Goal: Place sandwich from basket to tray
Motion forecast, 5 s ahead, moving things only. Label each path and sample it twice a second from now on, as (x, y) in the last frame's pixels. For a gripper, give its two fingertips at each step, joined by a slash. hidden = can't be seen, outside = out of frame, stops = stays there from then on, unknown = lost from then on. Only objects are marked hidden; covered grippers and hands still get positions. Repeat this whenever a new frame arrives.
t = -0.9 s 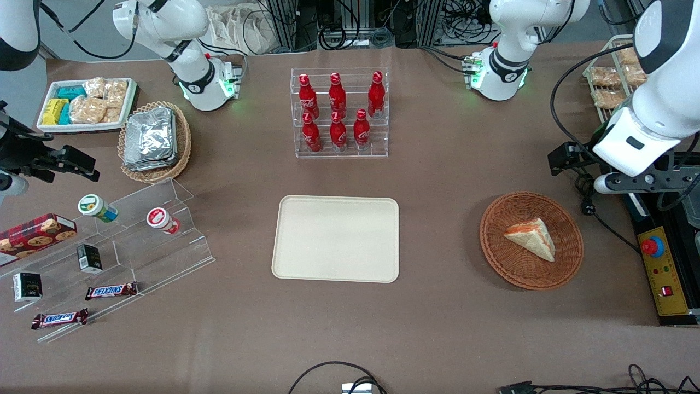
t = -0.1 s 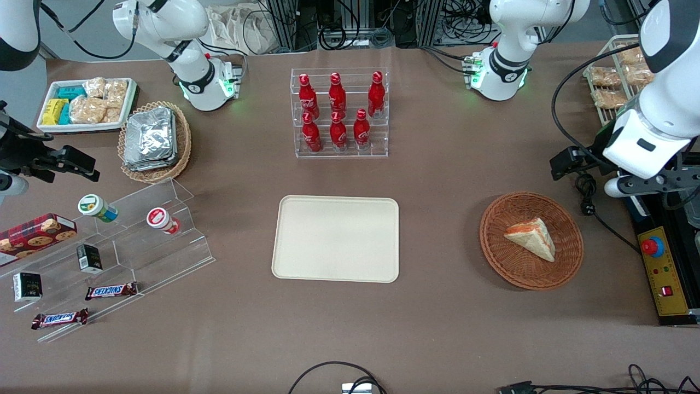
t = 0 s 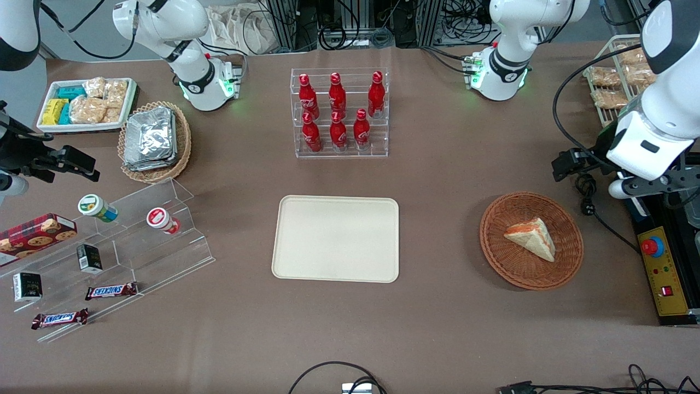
triangular sandwich: (532, 238) (532, 238) (532, 238) (532, 238) (532, 238) (532, 238) (532, 239) (542, 237) (544, 230) (493, 211) (438, 210)
gripper: (557, 177)/(600, 171) (565, 187)/(601, 172) (543, 204)/(572, 185) (535, 221)/(554, 199) (528, 239)/(541, 215) (523, 243)/(536, 220) (526, 240)/(533, 226) (534, 240)/(538, 232) (550, 220)/(556, 216) (490, 191)/(498, 190) (434, 183)/(441, 183)

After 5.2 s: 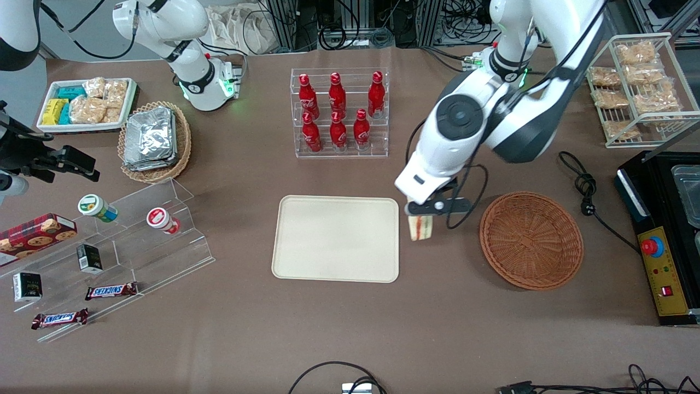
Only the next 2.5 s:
triangular sandwich: (420, 221) (406, 227) (392, 233) (382, 237) stops
gripper: (416, 196)/(423, 196) (387, 218)/(393, 218) (382, 222)/(387, 222) (370, 225)/(395, 224) (388, 227)/(422, 221) (450, 218)/(488, 213)

